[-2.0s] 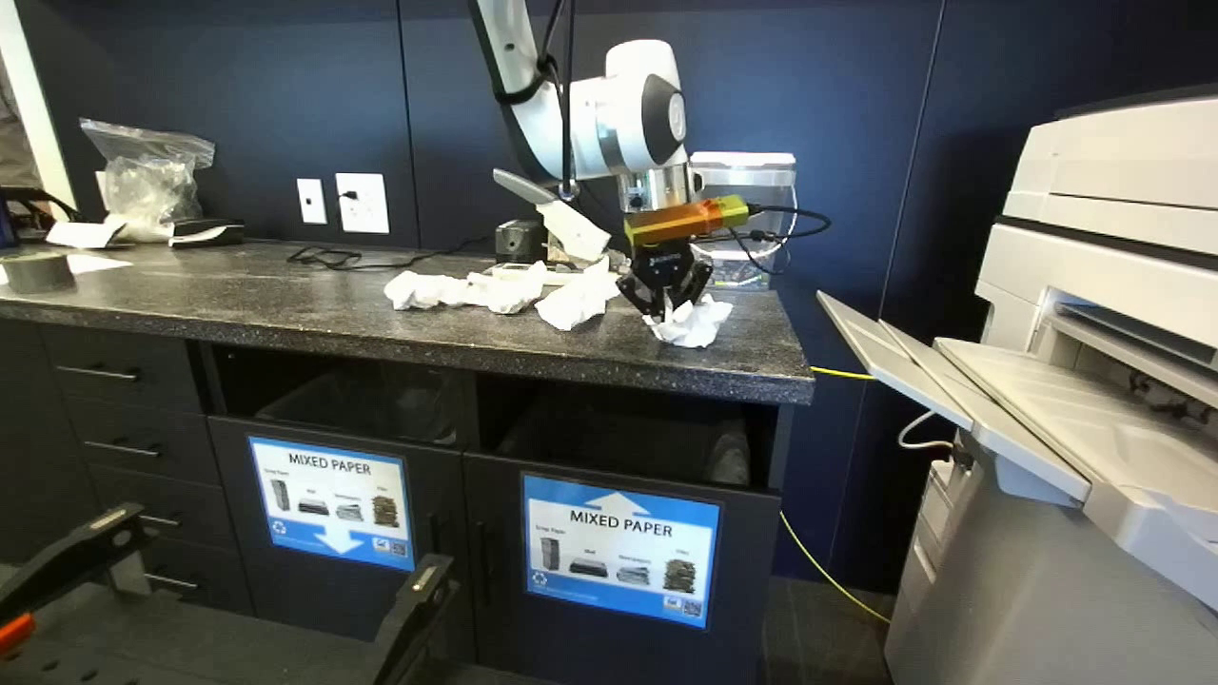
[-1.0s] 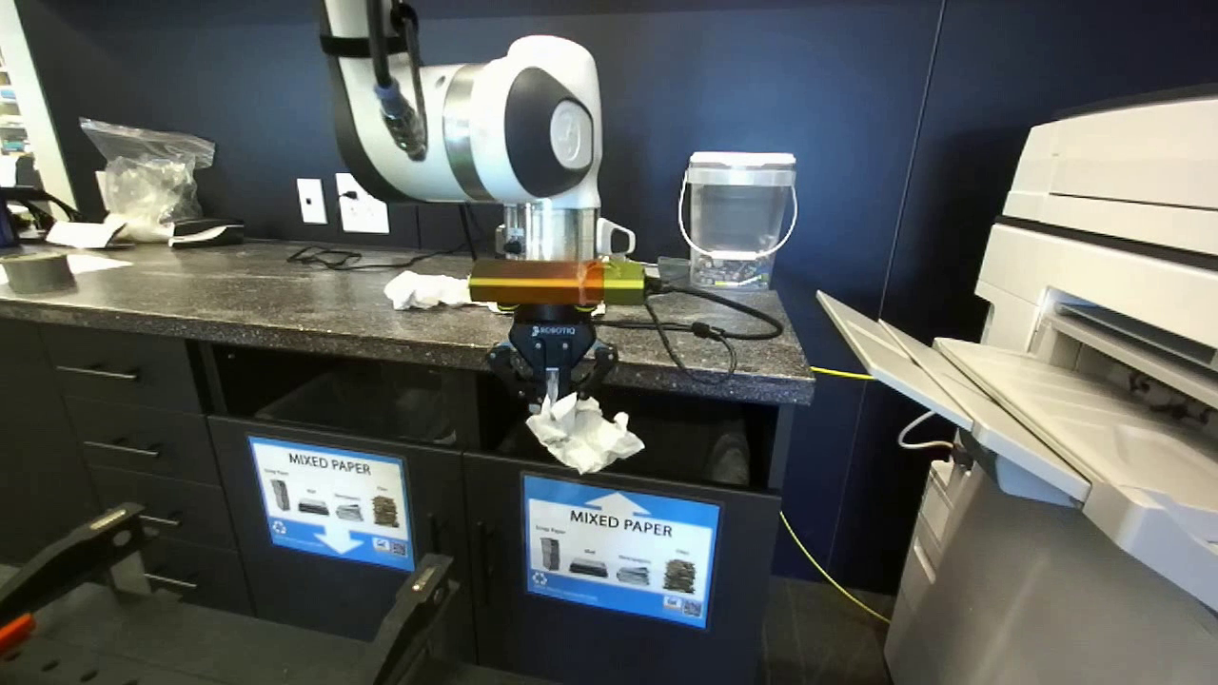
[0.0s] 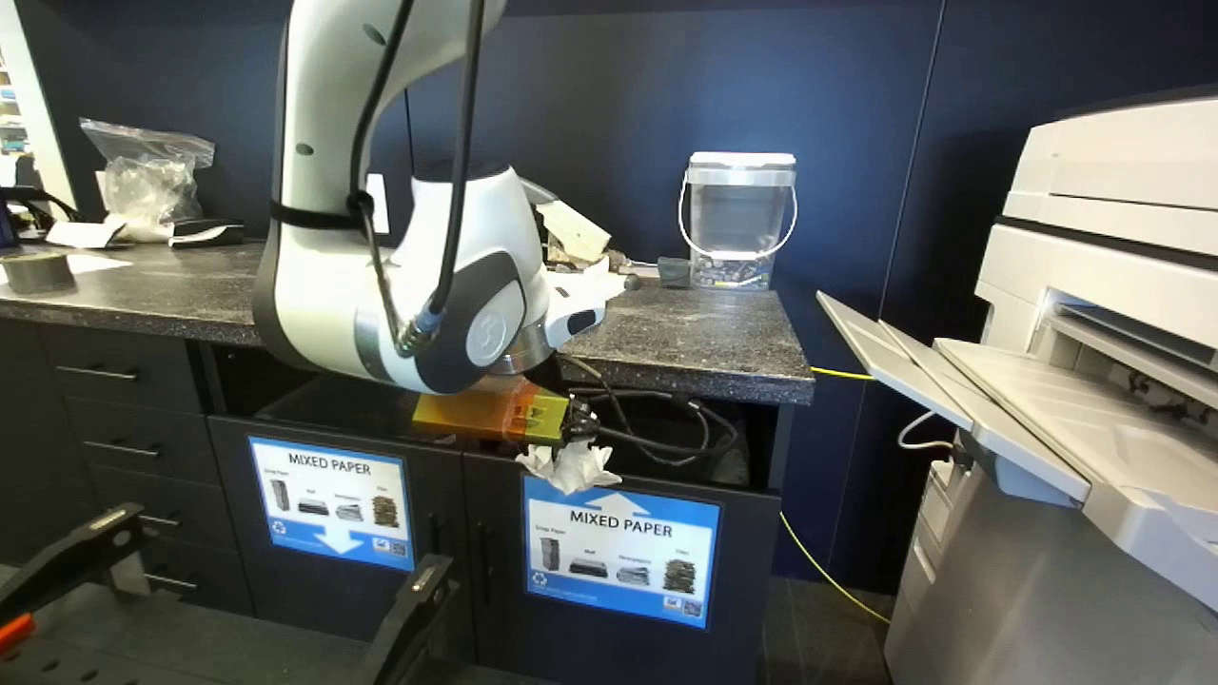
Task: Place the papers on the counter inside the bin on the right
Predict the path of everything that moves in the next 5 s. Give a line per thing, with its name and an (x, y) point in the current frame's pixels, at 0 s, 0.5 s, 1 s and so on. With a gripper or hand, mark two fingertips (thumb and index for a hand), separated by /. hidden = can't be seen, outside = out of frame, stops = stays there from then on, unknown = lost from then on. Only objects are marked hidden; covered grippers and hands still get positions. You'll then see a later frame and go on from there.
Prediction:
crumpled white paper: (569, 462) (580, 446) (589, 441) (598, 438) (603, 439) (607, 440) (609, 443) hidden hidden hidden hidden
gripper: (551, 453)/(542, 451) (558, 449)/(551, 448) (573, 438)/(565, 436) (586, 445)/(579, 443) (598, 438)/(590, 436) (601, 445)/(580, 440) (610, 444)/(562, 431) (597, 428)/(546, 415) (613, 434)/(561, 425) (618, 434)/(563, 433) (610, 423)/(549, 429)

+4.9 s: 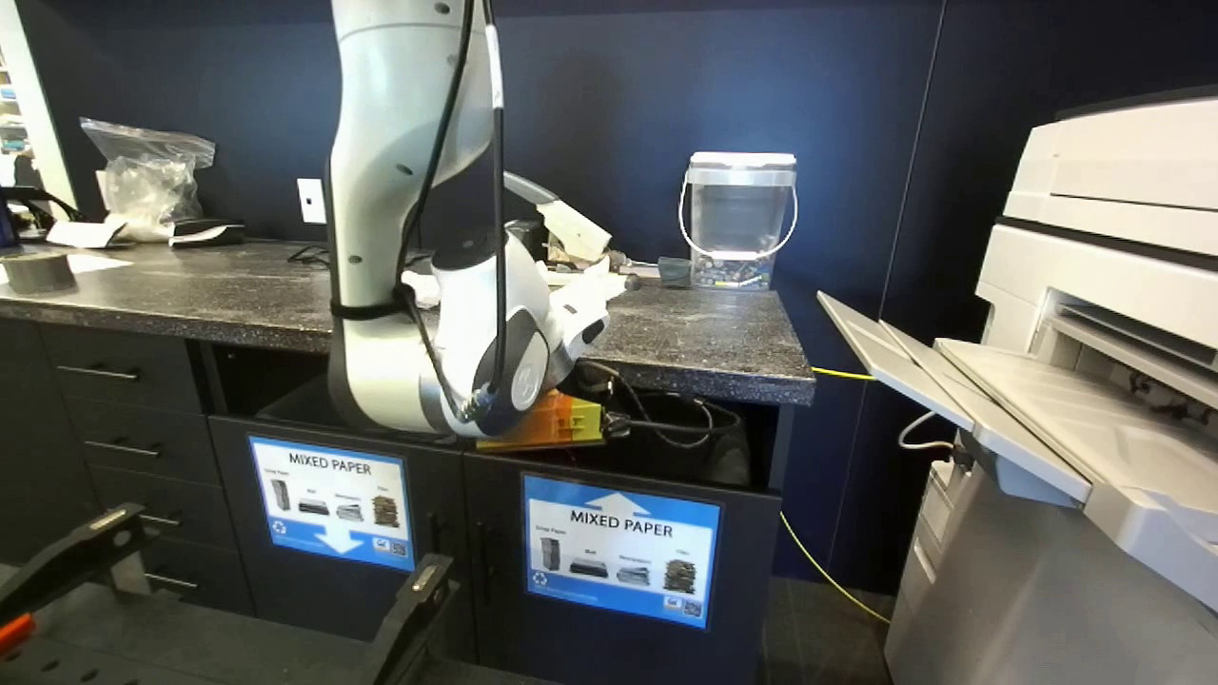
crumpled white paper: (579, 299) (579, 299) (579, 299) (579, 299) (579, 299) (579, 299) (579, 299) (583, 297) (590, 295) (601, 296) (620, 310)
gripper: (610, 425)/(550, 431) (614, 370)/(548, 380) (620, 265)/(555, 272) (605, 271)/(543, 269) (609, 283)/(553, 279) (603, 286)/(549, 287) (603, 292)/(550, 297) (603, 303)/(555, 308) (592, 309)/(574, 311) (596, 313)/(591, 314) (614, 329)/(610, 330)

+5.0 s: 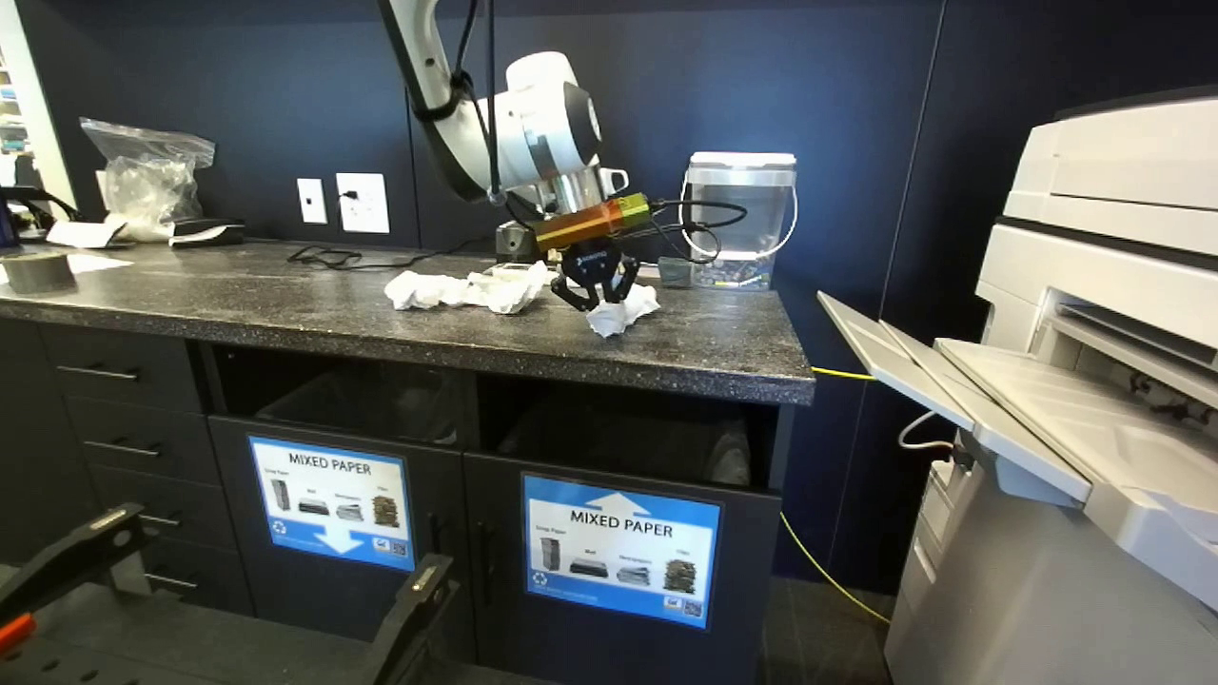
crumpled white paper: (620, 310) (601, 339) (535, 409) (509, 440) (528, 446) (549, 441) (588, 441) (603, 443) (608, 445) (613, 447) hidden
gripper: (614, 329)/(610, 330) (595, 360)/(589, 361) (525, 432)/(517, 433) (496, 461)/(489, 461) (516, 466)/(510, 465) (553, 438)/(549, 437) (578, 446)/(573, 443) (591, 444)/(587, 441) (601, 438)/(597, 435) (606, 443)/(584, 427) (608, 447)/(563, 422)

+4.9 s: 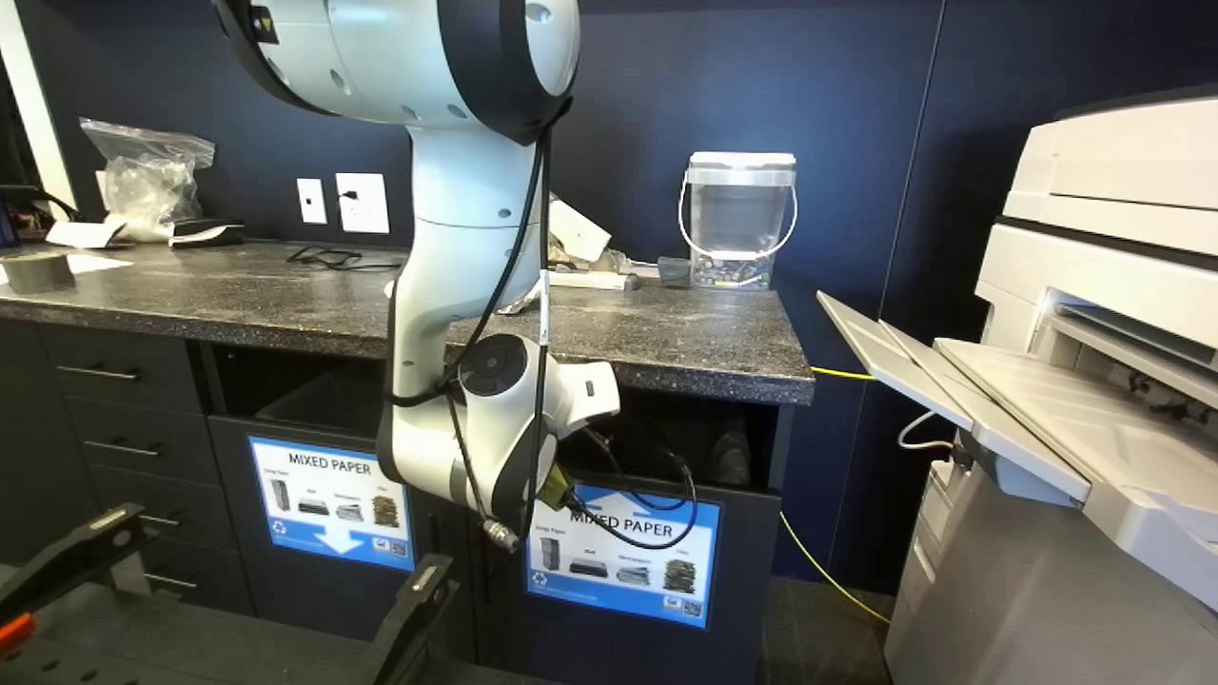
gripper: (607, 445)/(567, 420) (606, 440)/(555, 424) (588, 417)/(528, 414) (557, 352)/(490, 355) (538, 274)/(471, 276) (557, 245)/(496, 244) (545, 262)/(492, 258) (531, 269)/(482, 261) (536, 283)/(493, 270) (538, 295)/(498, 282) (543, 306)/(504, 294)

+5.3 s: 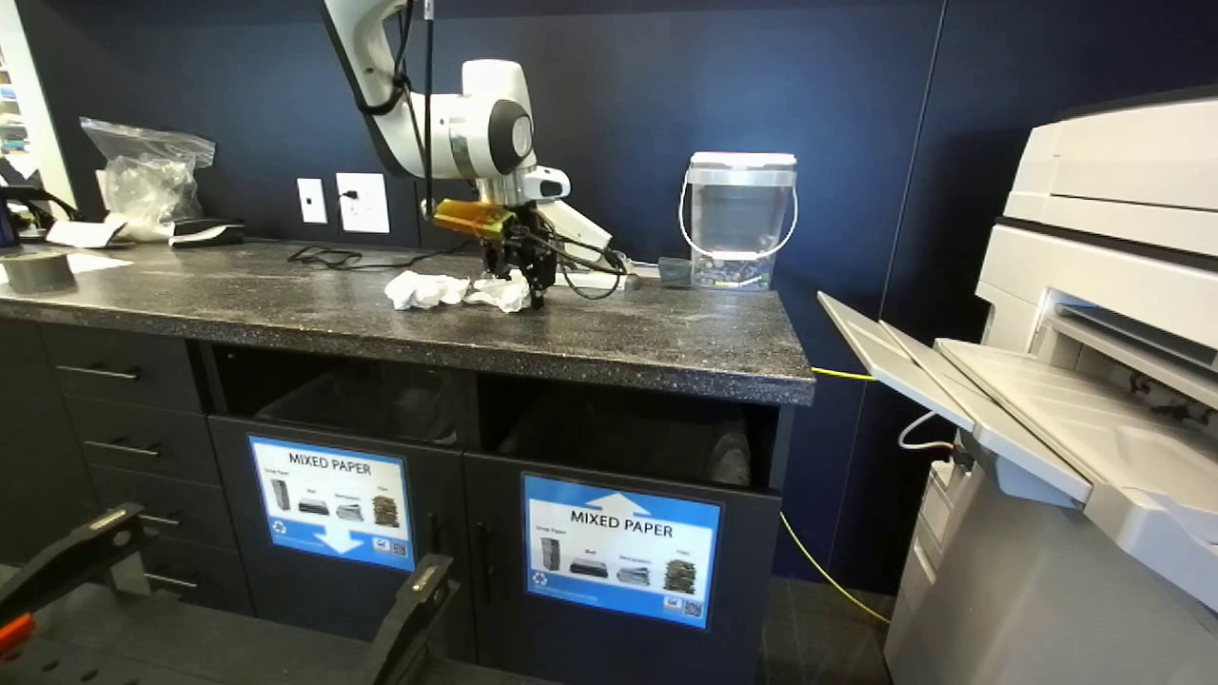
crumpled white paper: (502, 291) (505, 292) (524, 302) (547, 320) (536, 342) (492, 375) (447, 408) (473, 433) (497, 450) (526, 434) (549, 432)
human hand: outside outside outside outside outside outside outside outside outside (1169, 71)/(1151, 101) (1130, 88)/(1107, 121)
gripper: (540, 306)/(512, 298) (533, 301)/(526, 299) (558, 320)/(550, 320) (587, 341)/(579, 341) (579, 351)/(569, 350) (509, 371)/(497, 370) (482, 412)/(469, 410) (517, 433)/(506, 431) (524, 450)/(515, 448) (546, 441)/(538, 437) (566, 440)/(559, 436)

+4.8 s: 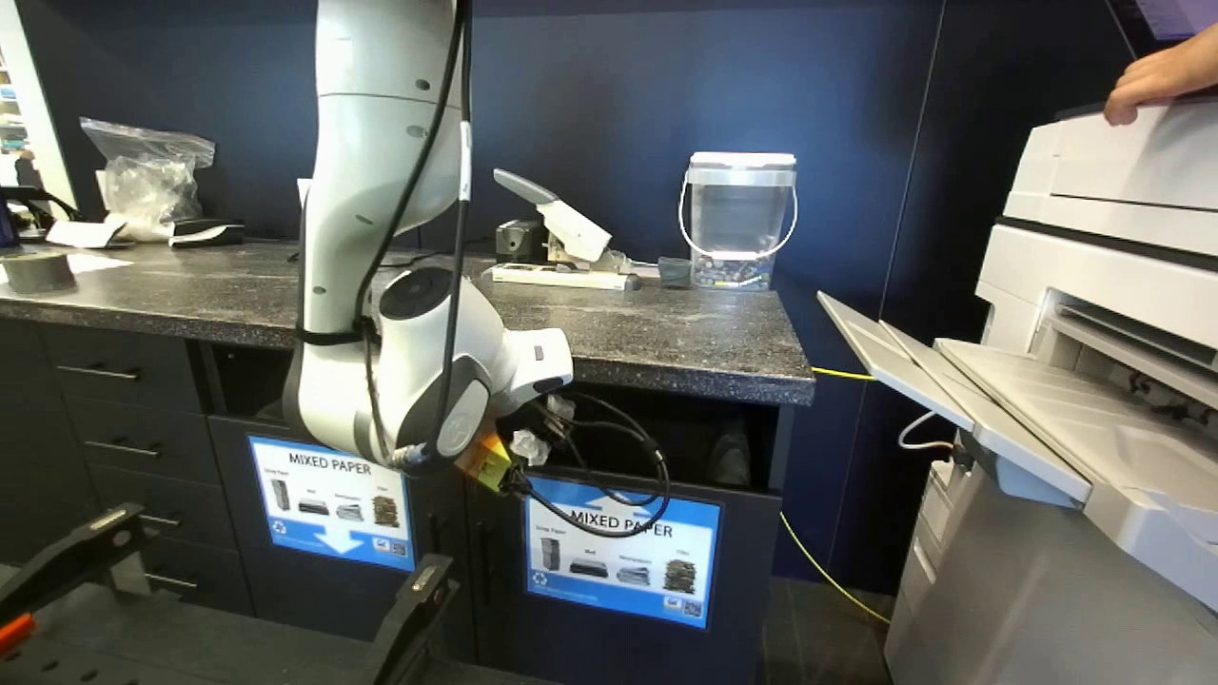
crumpled white paper: (539, 434) (563, 430) (563, 436) (563, 443) hidden hidden hidden hidden hidden hidden hidden
gripper: (555, 443)/(549, 439) (579, 439)/(573, 435) (584, 440)/(578, 436) (590, 442)/(565, 431) (592, 437)/(544, 424) (586, 439)/(532, 434) (569, 401)/(507, 403) (513, 311)/(445, 316) (441, 231)/(372, 227) (449, 208)/(385, 201) (442, 212)/(383, 214)

